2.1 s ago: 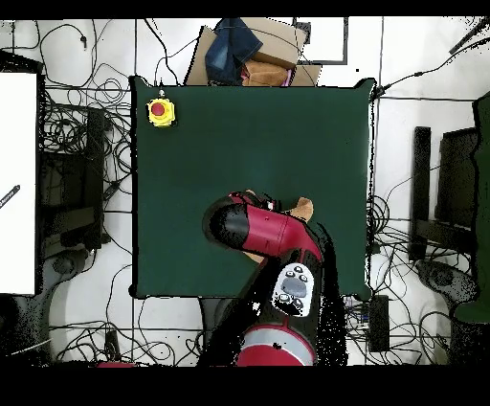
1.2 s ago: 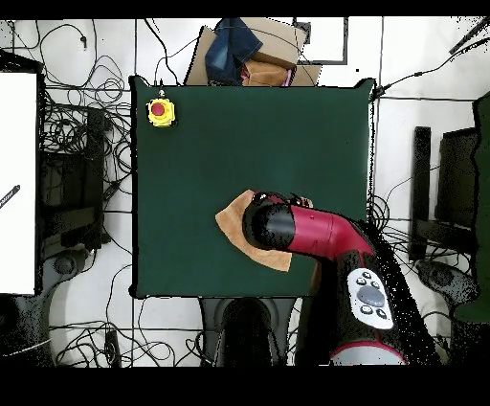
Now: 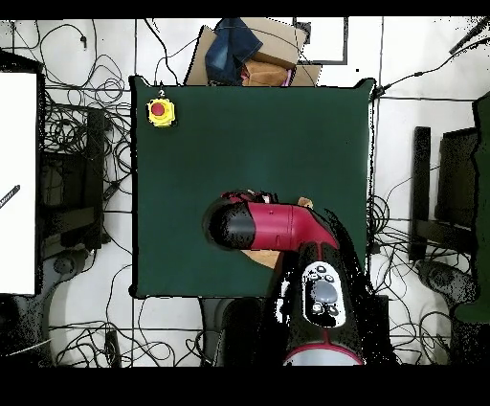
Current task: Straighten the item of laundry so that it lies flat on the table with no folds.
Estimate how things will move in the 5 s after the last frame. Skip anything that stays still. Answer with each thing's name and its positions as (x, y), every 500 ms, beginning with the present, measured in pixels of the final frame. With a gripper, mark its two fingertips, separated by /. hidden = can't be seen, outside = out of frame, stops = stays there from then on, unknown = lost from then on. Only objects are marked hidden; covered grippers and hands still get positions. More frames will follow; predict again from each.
robot gripper: (235, 212)/(255, 213) (237, 215)/(257, 216) (233, 219)/(253, 220) (230, 232)/(250, 233) (230, 237)/(250, 237) (232, 221)/(251, 222) (233, 206)/(253, 207) (234, 200)/(254, 201) stops

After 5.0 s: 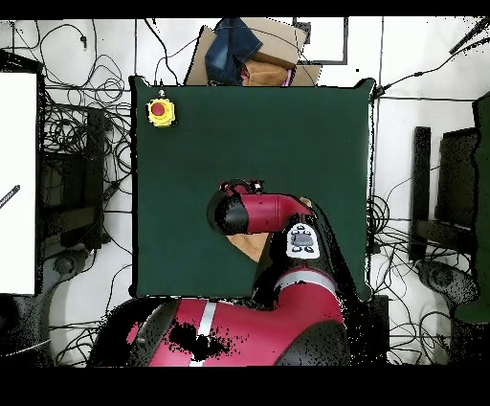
robot gripper: (233, 201)/(251, 201) (234, 202)/(252, 202) (234, 204)/(251, 204) (235, 206)/(252, 206) (238, 209)/(255, 209) (237, 212)/(253, 212) (238, 216)/(254, 216) (241, 216)/(256, 216) (245, 215)/(260, 215) stops

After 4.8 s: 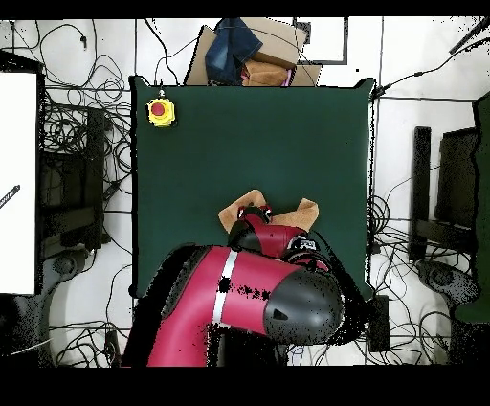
tan towel: (269, 229) (268, 229) (268, 229) (267, 228) (266, 228) (264, 227) (259, 223) (255, 219) (255, 216) (252, 212) (247, 204)
robot gripper: (247, 214)/(262, 214) (247, 214)/(260, 214) (249, 214)/(258, 214) (251, 214)/(255, 214) (250, 214)/(254, 214) (247, 213)/(251, 213) (242, 209)/(245, 209) (238, 203)/(242, 203) (238, 199)/(242, 199) (235, 195)/(239, 195) (230, 186)/(234, 186)

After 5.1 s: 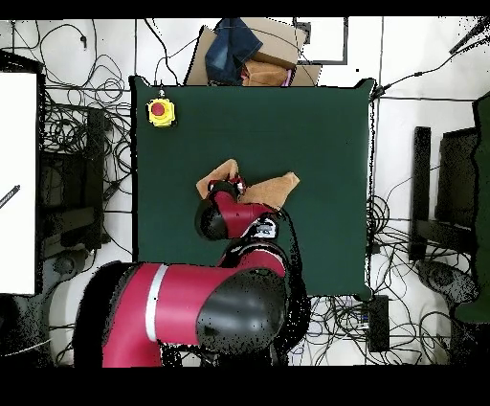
tan towel: (245, 201) (244, 193) (246, 192) (250, 221) (250, 268) (247, 264) (241, 254) (244, 246) (252, 238) (253, 230) (253, 223)
robot gripper: (228, 182)/(232, 182) (228, 170)/(232, 170) (232, 168)/(236, 169) (237, 208)/(241, 209) (239, 260)/(243, 260) (237, 254)/(241, 255) (233, 241)/(237, 242) (236, 234)/(240, 234) (243, 226)/(247, 227) (244, 217)/(248, 218) (243, 210)/(247, 211)

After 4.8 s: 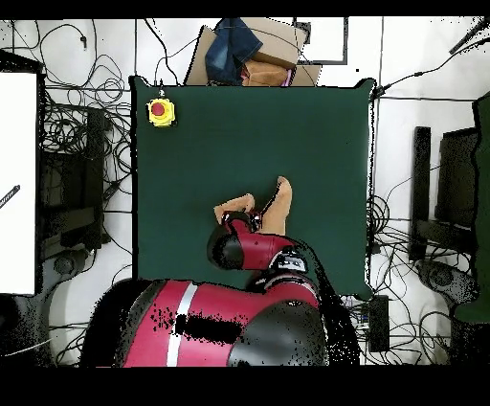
tan towel: (253, 224) (254, 222) (255, 219) (252, 217) (249, 215) (246, 213) (242, 209) (239, 206) (240, 205) (244, 204) (245, 203)
robot gripper: (243, 211)/(247, 212) (242, 208)/(246, 208) (241, 203)/(245, 204) (236, 199)/(240, 199) (230, 195)/(234, 196) (228, 193)/(231, 193) (223, 189)/(227, 190) (220, 187)/(224, 188) (223, 185)/(227, 186) (226, 183)/(230, 183) (227, 182)/(231, 182)

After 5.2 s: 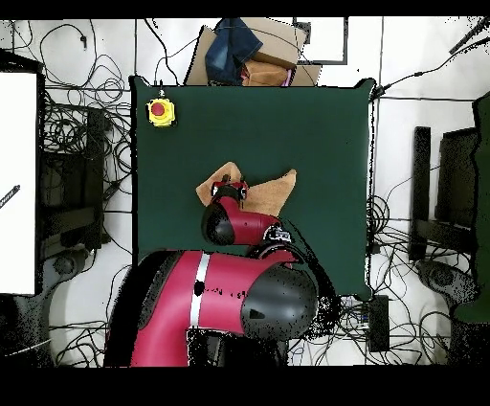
tan towel: (245, 203) (247, 203) (251, 201) stops
robot gripper: (227, 182)/(231, 182) (230, 179)/(243, 181) (241, 178)/(256, 181) (241, 179)/(255, 182) (238, 181)/(248, 184) (238, 182)/(243, 184) (243, 186)/(247, 188) (246, 188)/(250, 189) (245, 187)/(250, 188) (239, 182)/(251, 183) (234, 174)/(251, 175)

